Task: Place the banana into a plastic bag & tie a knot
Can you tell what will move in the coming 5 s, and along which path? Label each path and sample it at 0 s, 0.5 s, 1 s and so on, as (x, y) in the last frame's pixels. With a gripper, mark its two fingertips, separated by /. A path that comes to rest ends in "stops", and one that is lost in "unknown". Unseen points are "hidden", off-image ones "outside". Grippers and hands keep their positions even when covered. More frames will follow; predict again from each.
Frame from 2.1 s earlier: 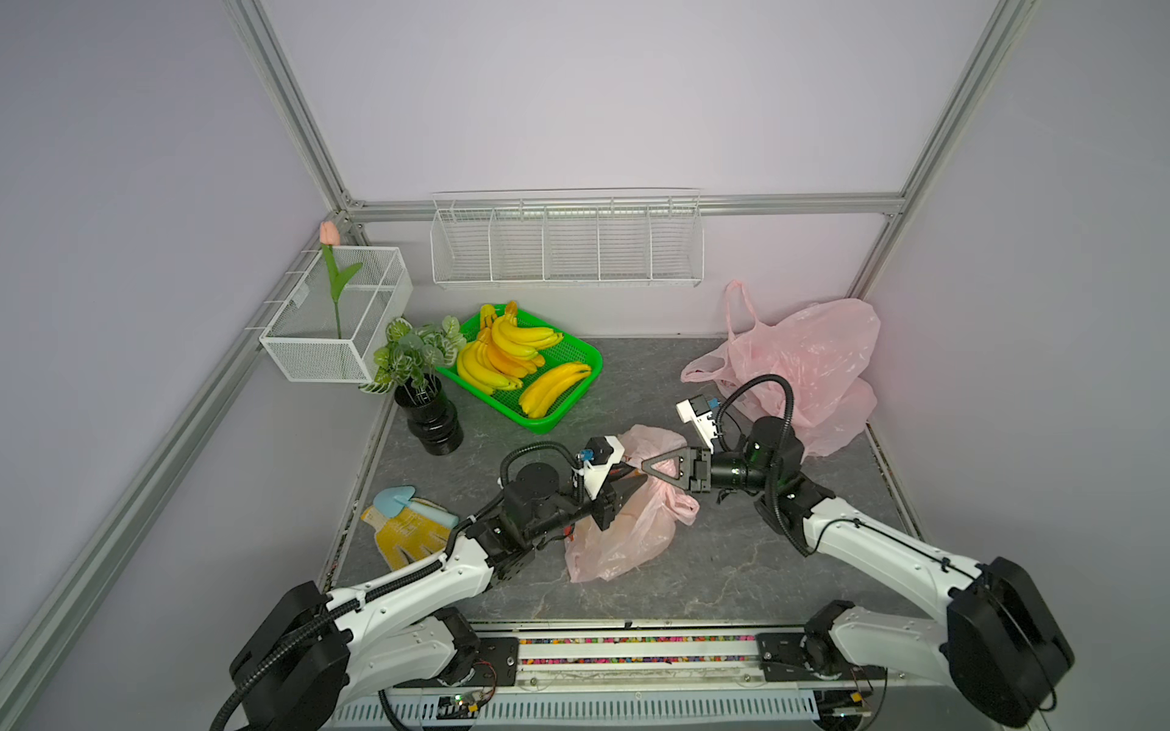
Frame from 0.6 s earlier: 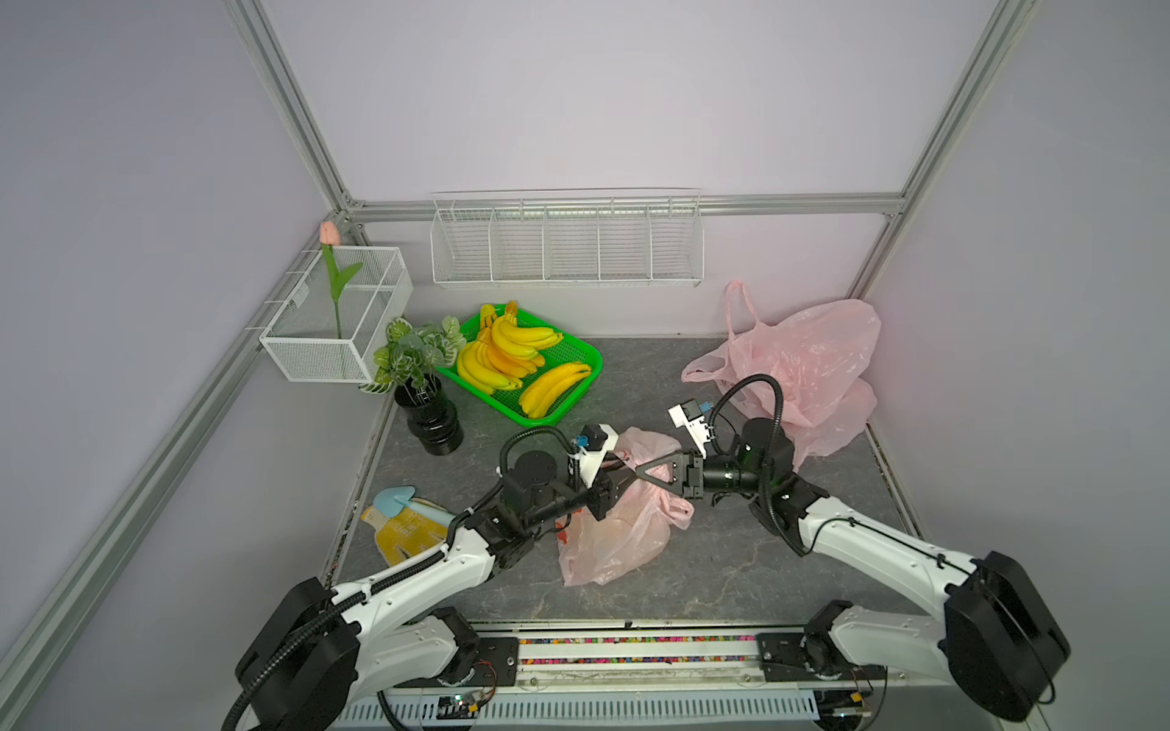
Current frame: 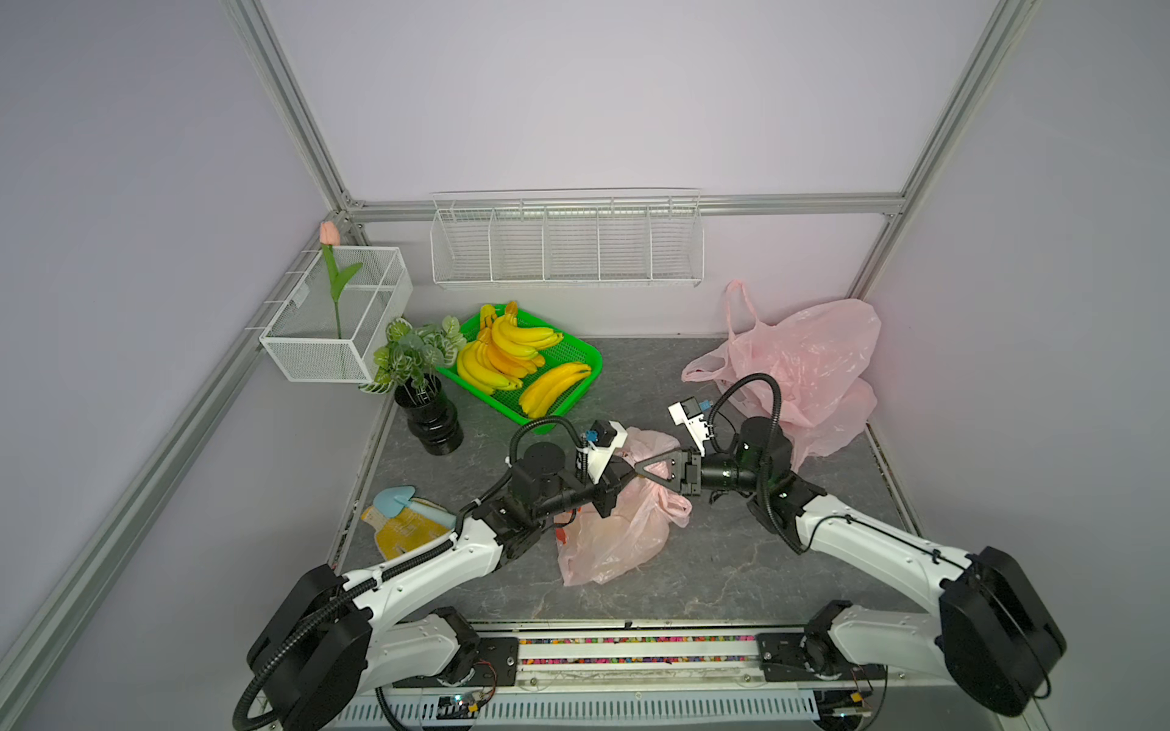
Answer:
right gripper: (633, 464)/(634, 470) (639, 468)/(641, 474) (643, 470)/(645, 475) (645, 470)/(647, 475) (644, 470)/(646, 475) (643, 471)/(645, 477) (651, 481)/(653, 487) (663, 499)/(665, 504) (671, 506)/(673, 512) (668, 502)/(669, 515) (665, 499)/(665, 518)

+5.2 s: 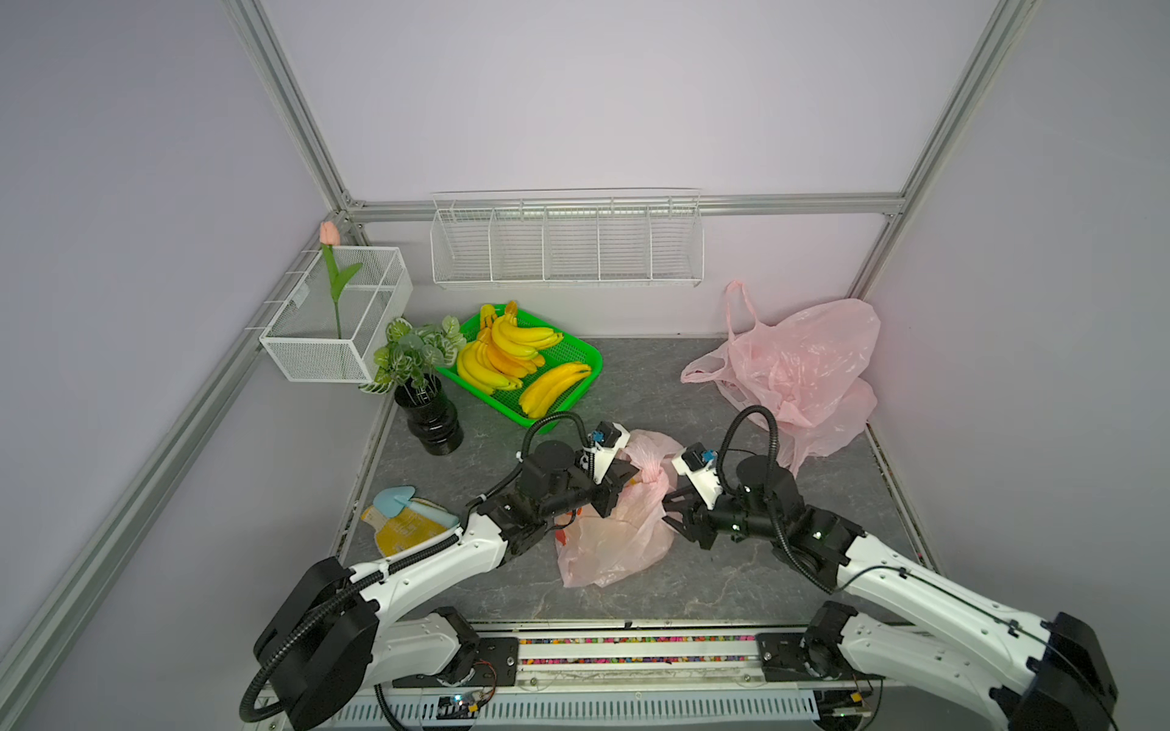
filled pink plastic bag: (620, 514) (620, 513) (622, 512) (623, 506) (623, 500) (641, 418) (643, 382) stops
pink plastic bag: (797, 358) (797, 358) (797, 358) (797, 358) (797, 358) (797, 358) (798, 358) (801, 358) (801, 359) (794, 361) (737, 435)
left gripper: (636, 466)/(638, 471) (627, 464)/(629, 470) (605, 461)/(607, 466) (575, 464)/(576, 469) (563, 460)/(565, 465) (589, 380)/(591, 385) (595, 357)/(598, 366) (572, 384)/(579, 409) (545, 429)/(555, 454) (540, 433)/(549, 460) (534, 446)/(543, 473)
right gripper: (664, 497)/(664, 519) (676, 496)/(677, 509) (697, 488)/(698, 493) (709, 480)/(711, 486) (717, 471)/(719, 477) (723, 392)/(725, 398) (720, 357)/(719, 373) (758, 358)/(754, 386) (742, 372)/(742, 397) (747, 369)/(747, 384) (682, 450)/(686, 459)

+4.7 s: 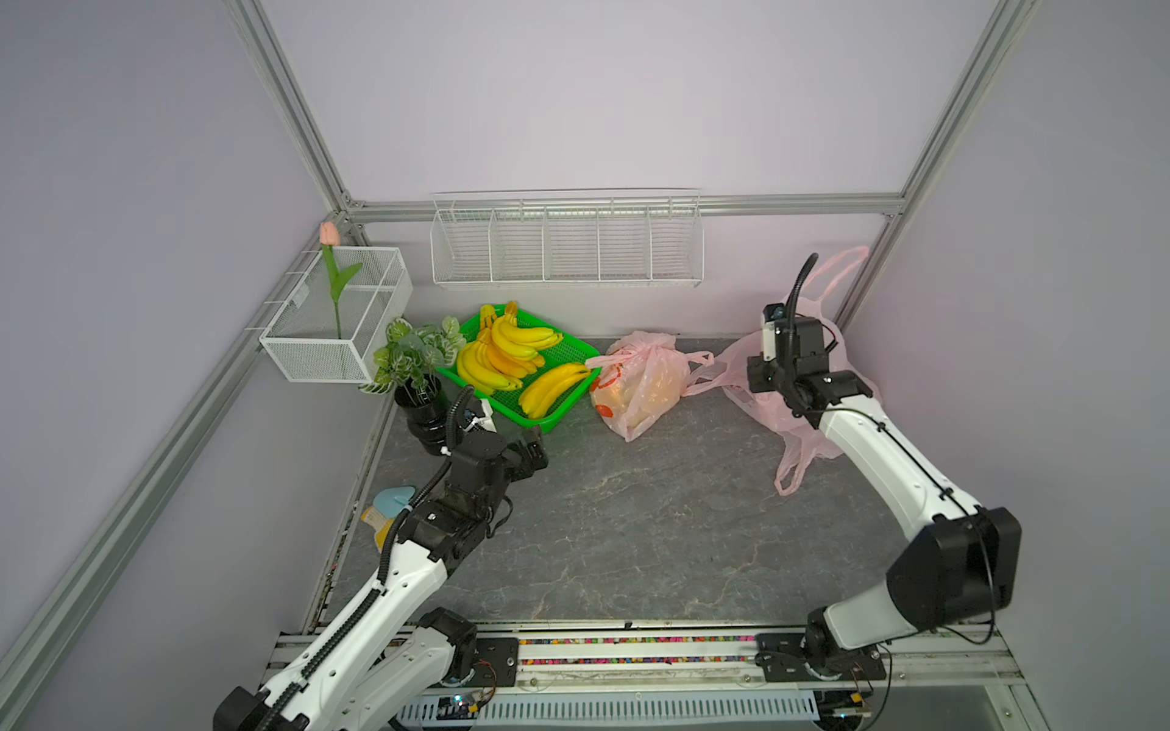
pink plastic bag: (792, 362) (712, 459) (661, 513) (654, 540) (652, 542) (654, 510) (649, 482) (651, 451) (657, 456) (660, 466) (661, 470)
left gripper: (537, 435)/(547, 462) (541, 450)/(550, 478) (562, 461)/(569, 490) (592, 472)/(596, 500) (607, 486)/(607, 514) (601, 496)/(599, 522) (607, 470)/(603, 492) (623, 442)/(618, 469) (645, 440)/(639, 472) (658, 447)/(651, 481) (657, 445)/(648, 480)
right gripper: (750, 367)/(750, 378) (670, 472)/(680, 490) (650, 514)/(670, 547) (665, 500)/(675, 521) (673, 479)/(676, 492) (666, 450)/(670, 459) (648, 422)/(654, 431) (647, 466)/(659, 491) (643, 489)/(661, 524) (646, 486)/(663, 522) (660, 476)/(674, 514)

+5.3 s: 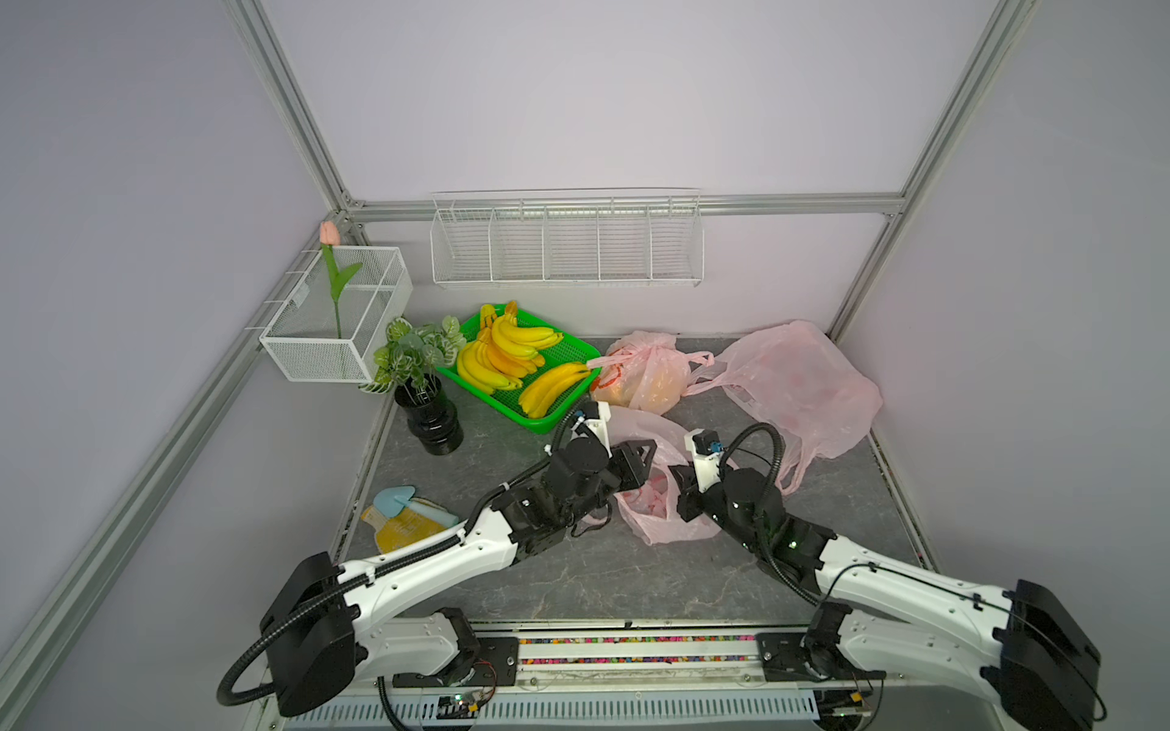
filled pink plastic bag: (642, 380) (642, 380) (642, 380) (642, 380) (648, 380) (676, 382) stops
pink plastic bag: (662, 473) (679, 478) (695, 485) (701, 485) (703, 484) (704, 484) (702, 486) (691, 486) (691, 482) (691, 477) (682, 486)
green plastic basket: (521, 367) (521, 367) (521, 367) (521, 367) (527, 367) (547, 375) stops
yellow banana bunch: (552, 387) (552, 387) (552, 387) (554, 386) (561, 380) (587, 384) (567, 355) (585, 393) (596, 479) (620, 495) (654, 468)
yellow banana bunch: (523, 336) (523, 336) (523, 336) (523, 336) (526, 335) (547, 342) stops
large banana cluster: (492, 358) (492, 358) (492, 358) (492, 358) (496, 358) (519, 364) stops
left gripper: (654, 442)/(645, 479) (575, 426)/(583, 459) (548, 387)/(553, 410) (535, 400)/(550, 404) (541, 407)/(555, 409) (567, 417)/(578, 418) (552, 404)/(563, 406) (561, 444)/(572, 448) (561, 526)/(572, 532) (590, 524)/(601, 532) (633, 503)/(642, 512)
right gripper: (669, 468)/(682, 508) (700, 466)/(705, 482) (714, 470)/(718, 478) (720, 473)/(723, 480) (722, 473)/(725, 481) (722, 473)/(726, 481) (724, 471)/(728, 479) (711, 470)/(715, 477) (707, 461)/(711, 468) (704, 461)/(707, 468) (680, 475)/(684, 482)

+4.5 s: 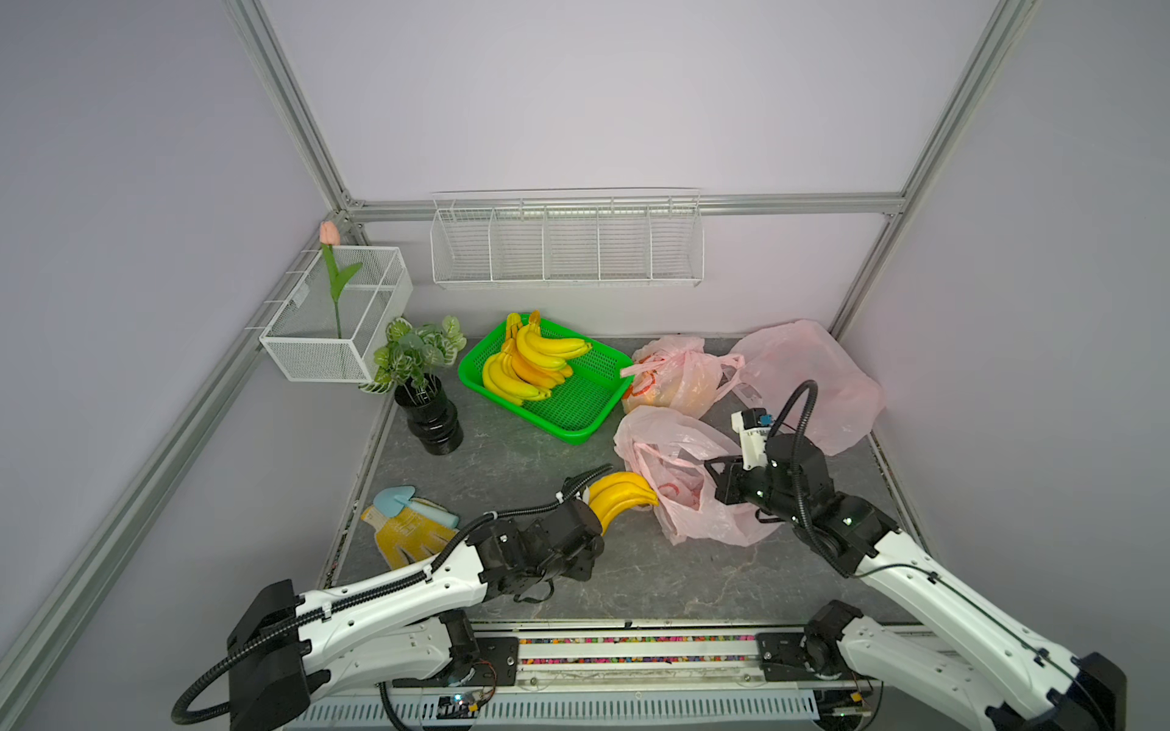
pink plastic bag: (691, 477) (682, 486) (691, 488) (686, 490) (686, 493) (687, 496) (688, 500) stops
yellow banana bunch: (620, 495) (654, 468) (678, 470) (675, 475) (674, 479) (673, 483) stops
left gripper: (590, 524)/(601, 532) (633, 503)/(642, 512) (662, 497)/(673, 506) (658, 493)/(676, 512) (620, 444)/(635, 464) (581, 396)/(593, 416) (551, 354)/(561, 375) (555, 339)/(571, 357) (555, 327)/(577, 341) (547, 334)/(567, 343) (545, 342)/(561, 353)
right gripper: (704, 461)/(707, 468) (680, 475)/(684, 482) (686, 473)/(689, 481) (667, 481)/(671, 488) (682, 481)/(685, 488) (696, 482)/(698, 488) (707, 484)/(709, 489) (707, 491)/(709, 496) stops

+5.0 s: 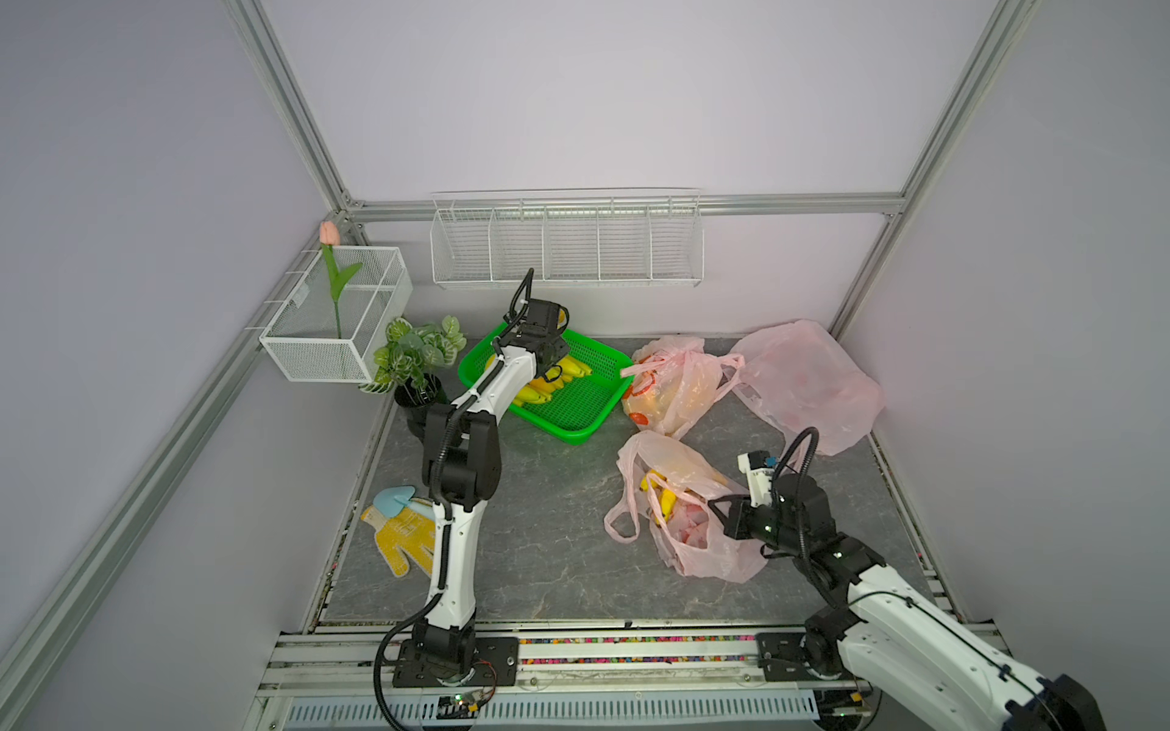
yellow banana bunch: (552, 355) (550, 364) (549, 385) (569, 445) (599, 523) (631, 526) (655, 519) (658, 507) (660, 486) stops
left gripper: (545, 342)/(561, 353) (539, 356)/(555, 367) (538, 379)/(553, 390) (551, 444)/(564, 459) (598, 501)/(608, 518) (647, 499)/(654, 515) (673, 486)/(681, 502) (670, 476)/(679, 493) (667, 488)/(677, 509) (635, 524)/(639, 553) (654, 521)/(658, 550)
right gripper: (707, 497)/(709, 503) (708, 495)/(710, 501) (712, 486)/(714, 492) (713, 484)/(715, 490) (710, 481)/(712, 487) (699, 486)/(701, 492) (693, 483)/(695, 489) (691, 480)/(693, 485) (702, 475)/(704, 480) stops

